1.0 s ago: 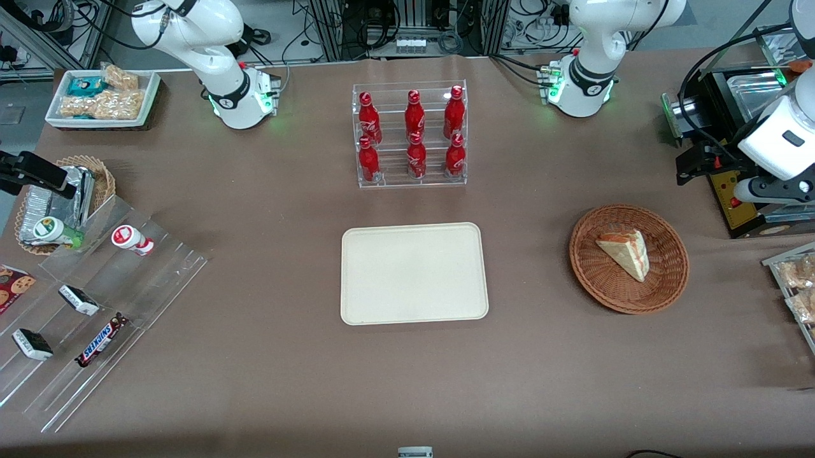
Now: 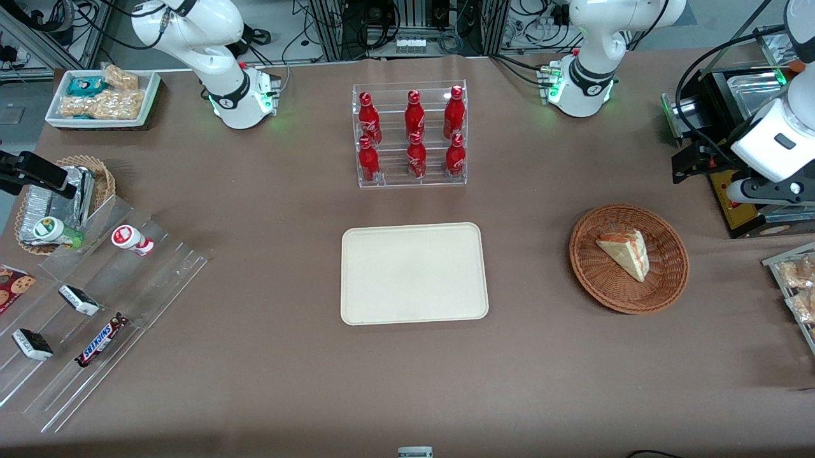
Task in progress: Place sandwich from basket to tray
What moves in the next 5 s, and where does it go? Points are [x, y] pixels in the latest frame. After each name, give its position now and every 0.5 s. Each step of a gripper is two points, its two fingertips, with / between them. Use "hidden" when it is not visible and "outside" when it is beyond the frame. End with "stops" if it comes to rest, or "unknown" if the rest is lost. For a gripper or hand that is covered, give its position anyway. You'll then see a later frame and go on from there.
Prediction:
triangular sandwich: [627, 253] [627, 253] [627, 253] [627, 253] [627, 253] [627, 253] [623, 256] [554, 264] [470, 276] [414, 275] [406, 275]
gripper: [677, 179]/[731, 181] [668, 193]/[717, 193] [652, 220]/[694, 217] [643, 235]/[677, 221] [631, 247]/[654, 223] [624, 251]/[638, 231] [627, 249]/[633, 242] [557, 252]/[561, 249] [468, 260]/[473, 258] [411, 261]/[417, 260] [407, 262]/[414, 261]

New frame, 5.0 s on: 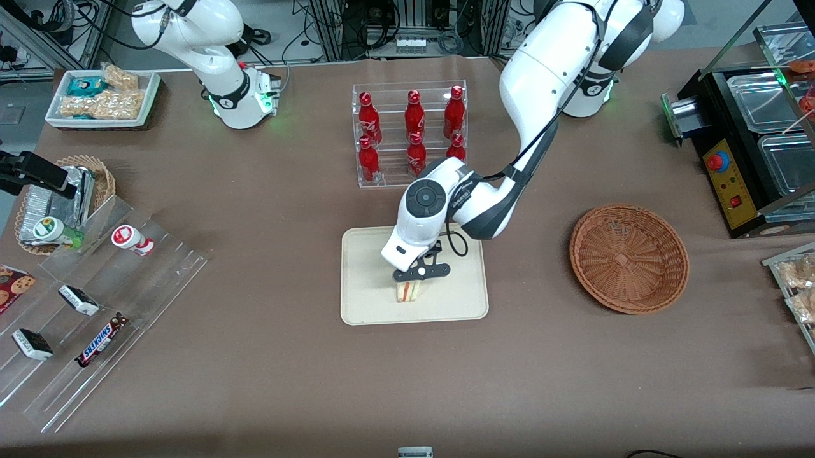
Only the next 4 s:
gripper: [406, 262]/[415, 261] [392, 253]/[428, 247] [449, 249]/[487, 237] [536, 263]/[575, 250] [610, 237]/[654, 228] [639, 215]/[687, 218] [670, 200]/[722, 205] [666, 198]/[718, 204] [664, 197]/[716, 202]

